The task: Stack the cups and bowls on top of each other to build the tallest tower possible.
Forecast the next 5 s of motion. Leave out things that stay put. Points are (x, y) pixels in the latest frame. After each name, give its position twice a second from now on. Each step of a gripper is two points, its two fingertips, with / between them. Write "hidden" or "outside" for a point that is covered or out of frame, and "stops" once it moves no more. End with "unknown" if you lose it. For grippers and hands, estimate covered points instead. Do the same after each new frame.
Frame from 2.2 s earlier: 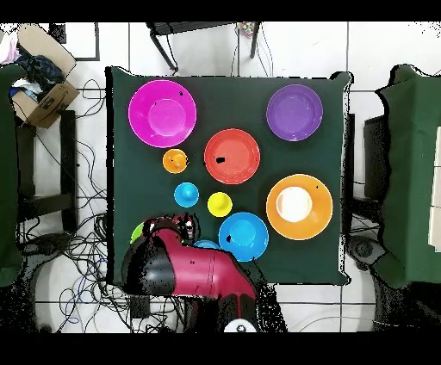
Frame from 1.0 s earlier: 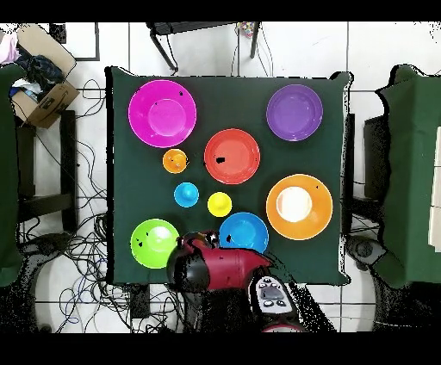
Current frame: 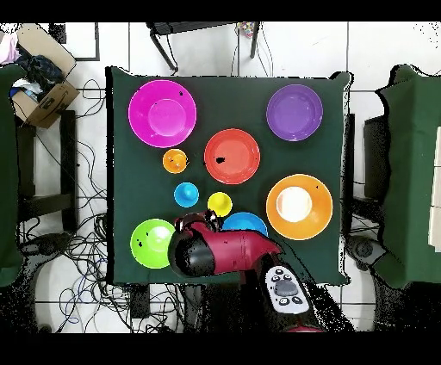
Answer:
small yellow cup: (220, 205) (220, 205) (220, 205) (220, 205) (220, 205) (220, 205) (220, 205) (220, 205) (221, 206) (226, 204) (236, 198)
gripper: (192, 213)/(206, 209) (200, 200)/(214, 197) (204, 197)/(217, 194) (204, 199)/(217, 196) (204, 202)/(217, 198) (203, 206)/(216, 202) (202, 206)/(214, 202) (200, 209)/(212, 205) (208, 211)/(210, 211) (213, 207)/(213, 207) (224, 197)/(224, 197)

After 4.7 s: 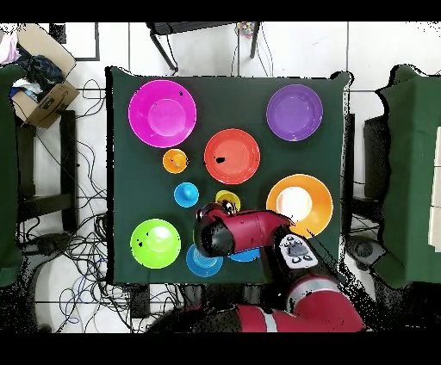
small yellow cup: (228, 202) (240, 197) (248, 195) (263, 192) (280, 192) (294, 193) (300, 195) (294, 203) stops
gripper: (216, 204)/(216, 204) (229, 196)/(229, 196) (233, 195)/(233, 195) (245, 189)/(245, 189) (271, 191)/(271, 191) (282, 192)/(282, 192) (288, 194)/(288, 194) (282, 206)/(282, 206) stops

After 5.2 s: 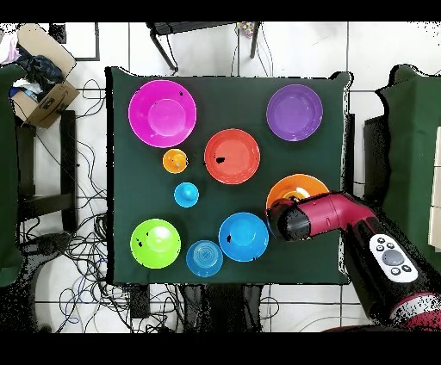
small yellow cup: (294, 203) (294, 203) (294, 202) (294, 203) (294, 204) (295, 204) (299, 203) (303, 202) stops
gripper: (282, 205)/(282, 205) (283, 204)/(283, 204) (283, 204)/(283, 204) (282, 205)/(284, 204) (279, 208)/(290, 202) (283, 212)/(293, 206) (287, 215)/(298, 208) (295, 213)/(306, 207) (299, 213)/(310, 207) (301, 212)/(312, 206) (290, 212)/(302, 207)

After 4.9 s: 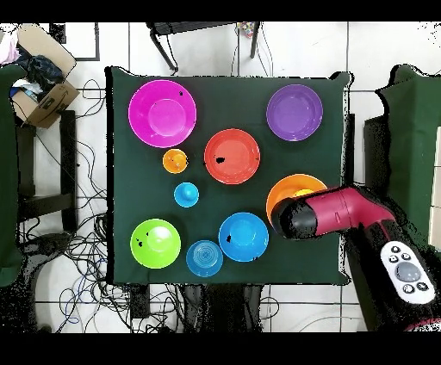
gripper: (298, 213)/(310, 207) (276, 208)/(289, 203) (251, 196)/(263, 189) (214, 190)/(224, 181) (206, 189)/(216, 179) (209, 191)/(218, 181) stops

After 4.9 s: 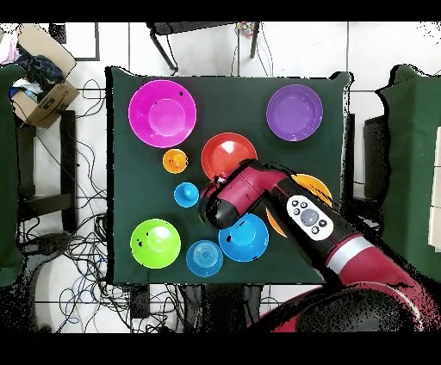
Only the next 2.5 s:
gripper: (211, 190)/(217, 179) (213, 189)/(221, 179) (214, 189)/(221, 180) (215, 192)/(222, 182) (220, 194)/(226, 183) (216, 195)/(220, 184)

